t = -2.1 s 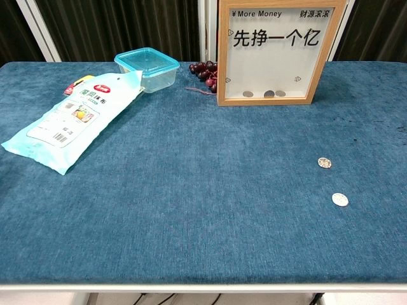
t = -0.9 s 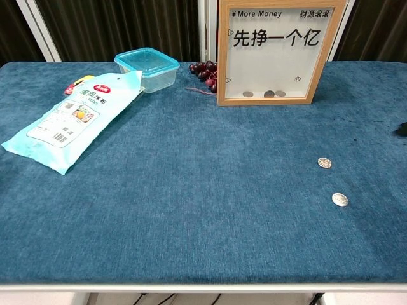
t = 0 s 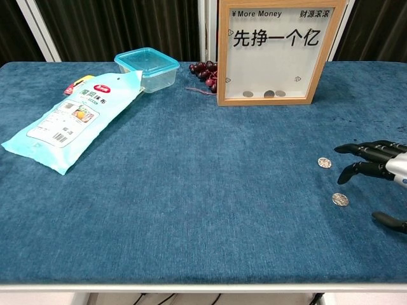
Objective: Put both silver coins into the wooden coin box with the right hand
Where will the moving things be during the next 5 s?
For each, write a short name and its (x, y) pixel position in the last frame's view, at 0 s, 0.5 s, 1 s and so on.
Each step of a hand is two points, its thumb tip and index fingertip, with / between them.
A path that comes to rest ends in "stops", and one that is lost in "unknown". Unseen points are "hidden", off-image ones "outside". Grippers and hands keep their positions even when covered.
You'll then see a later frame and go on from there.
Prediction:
silver coin: (340, 200) (340, 200) (340, 200) (340, 199) (341, 199) (344, 199) (345, 200) (343, 199) (348, 189) hidden hidden
black and silver robot hand: (374, 215)/(340, 182) (371, 222)/(338, 191) (369, 222)/(336, 194) (365, 219)/(334, 196) (358, 213)/(335, 197) (349, 206)/(337, 197) (341, 202)/(334, 195) (340, 201)/(334, 195) (345, 191)/(344, 188) outside outside

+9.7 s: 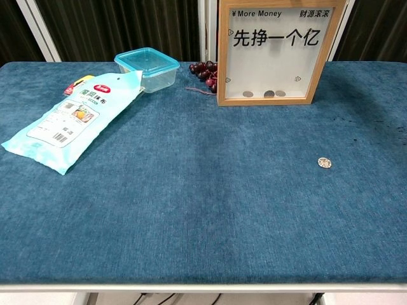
black and silver robot hand: outside outside outside outside (379, 167)/(347, 128) (347, 174)/(325, 149) (344, 174)/(324, 152) (341, 173)/(324, 155) (339, 174)/(322, 157) (336, 173)/(320, 159) (334, 171)/(322, 161)

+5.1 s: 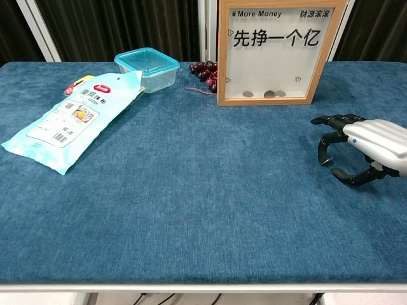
silver coin: (328, 161) (333, 163) (335, 165) (338, 165) (344, 151) hidden hidden hidden hidden hidden hidden
black and silver robot hand: (333, 170)/(322, 162) (330, 166)/(326, 163) (331, 167)/(326, 161) (335, 166)/(335, 163) (343, 154)/(341, 150) outside outside outside outside outside outside

